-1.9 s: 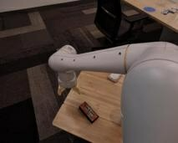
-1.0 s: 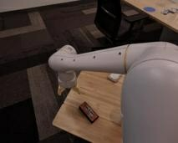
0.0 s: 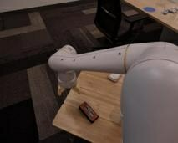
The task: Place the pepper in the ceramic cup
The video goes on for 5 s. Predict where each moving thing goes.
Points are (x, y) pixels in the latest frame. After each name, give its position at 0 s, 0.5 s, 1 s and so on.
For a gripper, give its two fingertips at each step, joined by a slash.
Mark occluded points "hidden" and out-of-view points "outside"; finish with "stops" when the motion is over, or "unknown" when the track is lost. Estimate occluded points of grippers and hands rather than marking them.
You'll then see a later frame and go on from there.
robot's right gripper: (62, 94)/(80, 92) (62, 94)/(80, 92) (62, 94)/(80, 92) (65, 94)/(83, 92) (78, 89)/(95, 90) (95, 85)/(114, 89) (97, 86)/(116, 90) (122, 91)/(142, 102) (149, 98)/(169, 114) (149, 99)/(169, 114) (154, 107)/(175, 123)

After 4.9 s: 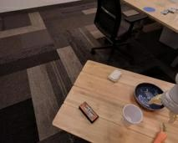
orange carrot-shaped pepper: (159, 140) (159, 140) (159, 140) (159, 140) (159, 140) (159, 140) (156, 135) (150, 124) (145, 114) (140, 107) (137, 105)
robot's right gripper: (153, 104)/(173, 121) (159, 114)/outside (158, 121)/(176, 139) (155, 123)/(174, 141) (155, 124)/(174, 140) (154, 124)/(172, 140) (162, 130)/(163, 131) (155, 111)/(157, 112) (150, 101)/(151, 102) (144, 92)/(145, 93) (143, 92)/(144, 93)

